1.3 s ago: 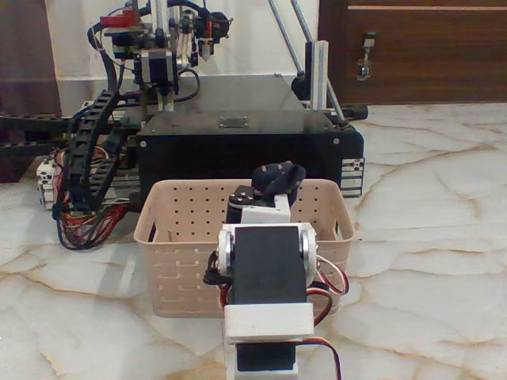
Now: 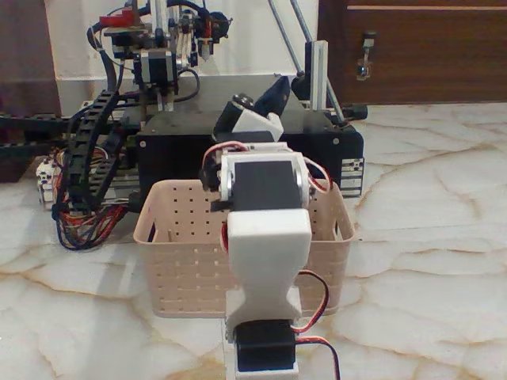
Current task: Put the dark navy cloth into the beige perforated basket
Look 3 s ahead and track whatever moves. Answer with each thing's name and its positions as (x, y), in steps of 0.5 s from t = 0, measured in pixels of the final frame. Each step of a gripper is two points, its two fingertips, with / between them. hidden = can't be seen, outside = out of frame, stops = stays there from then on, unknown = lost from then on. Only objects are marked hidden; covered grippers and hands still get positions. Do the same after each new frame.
dark navy cloth: (272, 103) (246, 164) (233, 221) (253, 244) (253, 244) hidden hidden
robot gripper: (273, 109)/(263, 104) (258, 165)/(248, 160) (252, 210)/(240, 205) (274, 214)/(252, 205) (288, 197)/(270, 190) (302, 180)/(290, 177) (302, 196)/(290, 195)

